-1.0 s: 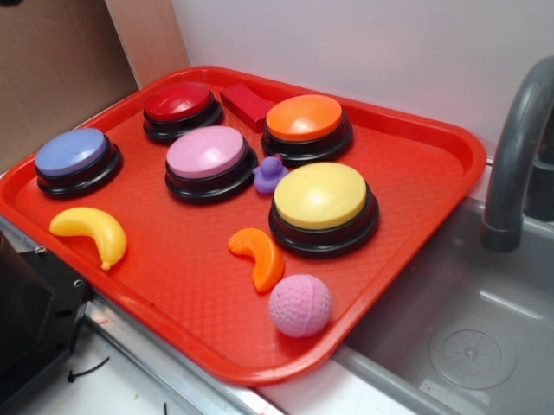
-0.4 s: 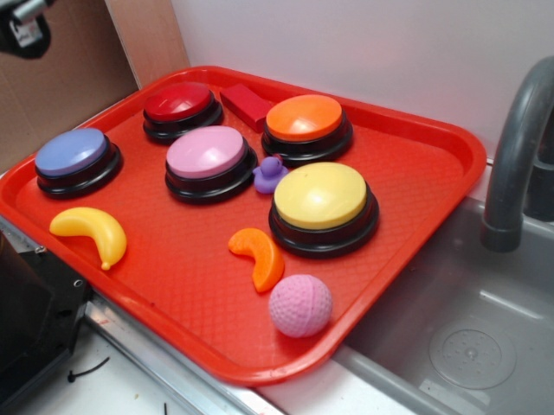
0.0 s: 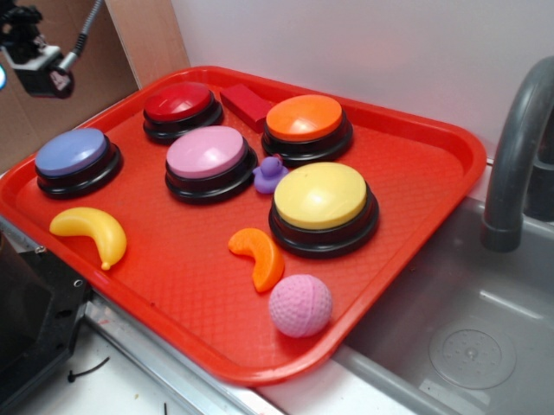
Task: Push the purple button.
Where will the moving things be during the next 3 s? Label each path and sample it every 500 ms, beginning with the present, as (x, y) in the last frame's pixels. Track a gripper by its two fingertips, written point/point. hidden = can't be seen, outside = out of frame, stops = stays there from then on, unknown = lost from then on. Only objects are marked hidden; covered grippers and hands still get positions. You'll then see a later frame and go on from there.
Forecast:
robot's right gripper: (1, 87)/(57, 92) (33, 117)/(86, 122) (42, 143)/(91, 151) (49, 146)/(96, 154) (34, 133)/(82, 141) (23, 121)/(70, 128) (16, 102)/(63, 110)

